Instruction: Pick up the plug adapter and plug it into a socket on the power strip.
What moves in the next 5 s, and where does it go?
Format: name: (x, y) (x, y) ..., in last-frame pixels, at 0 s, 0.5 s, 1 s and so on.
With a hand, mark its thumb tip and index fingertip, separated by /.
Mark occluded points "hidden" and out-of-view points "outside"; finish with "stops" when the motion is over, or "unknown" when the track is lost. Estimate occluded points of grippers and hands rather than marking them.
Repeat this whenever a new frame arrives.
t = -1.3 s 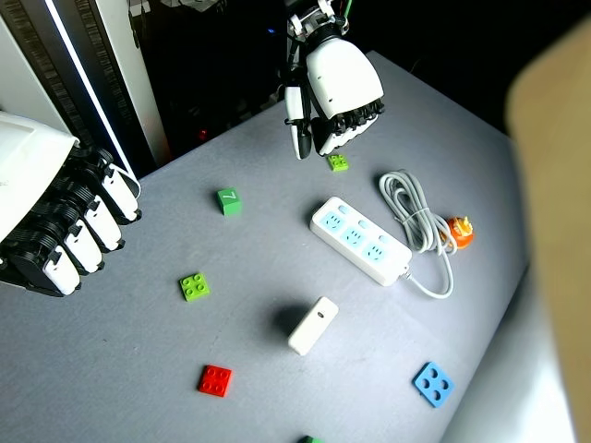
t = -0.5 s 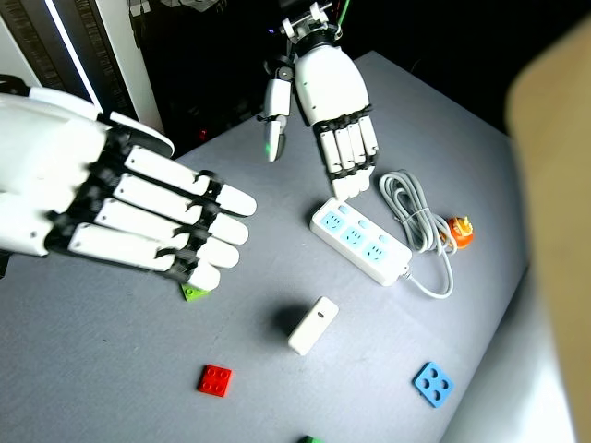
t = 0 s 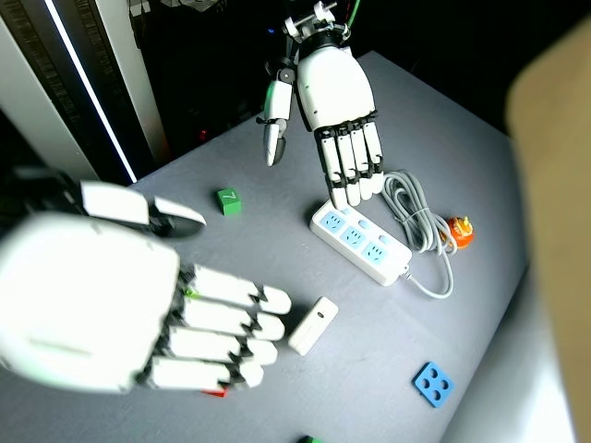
left robot hand: (203, 223)/(289, 303) (235, 251)/(322, 315) (268, 279)/(354, 328) (300, 306)/(387, 341) (301, 305)/(389, 337) (299, 308)/(386, 343) (298, 310)/(382, 347) (299, 310)/(372, 345) (300, 311)/(357, 341) (301, 312)/(342, 337) (327, 303)/(362, 327)
right robot hand: (271, 165)/(340, 208) (267, 173)/(335, 213) (264, 181)/(331, 219) (261, 188)/(326, 224) (263, 190)/(327, 226) (260, 187)/(324, 224) stops

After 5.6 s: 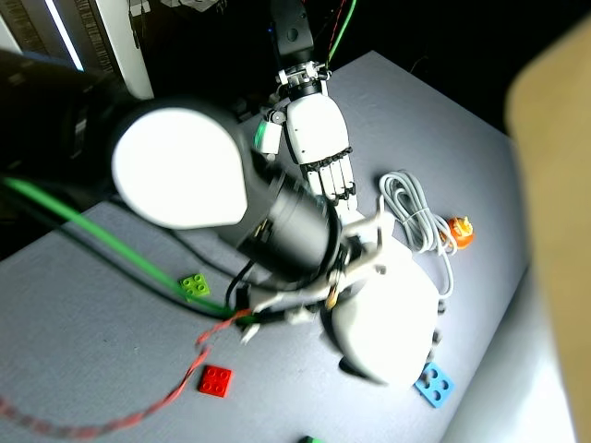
left robot hand: (383, 279)/(417, 303) (384, 249)/(421, 269) (384, 231)/(422, 250) (382, 231)/(418, 250) (381, 228)/(416, 248) stops

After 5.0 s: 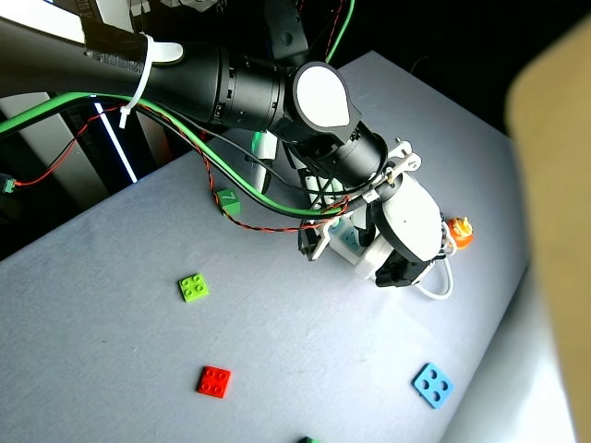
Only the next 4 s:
left robot hand: (377, 228)/(412, 248) (376, 229)/(412, 249) (374, 229)/(414, 250) (369, 226)/(423, 251) (364, 222)/(431, 251) (360, 215)/(439, 245) (329, 203)/(411, 233) (270, 205)/(334, 246) (256, 185)/(312, 237)
right robot hand: (258, 193)/(320, 227) (256, 194)/(319, 228) (255, 196)/(319, 229) (254, 196)/(319, 230) (254, 196)/(319, 230) (259, 192)/(324, 228) (268, 186)/(332, 221) (266, 179)/(335, 211) (293, 169)/(328, 170)

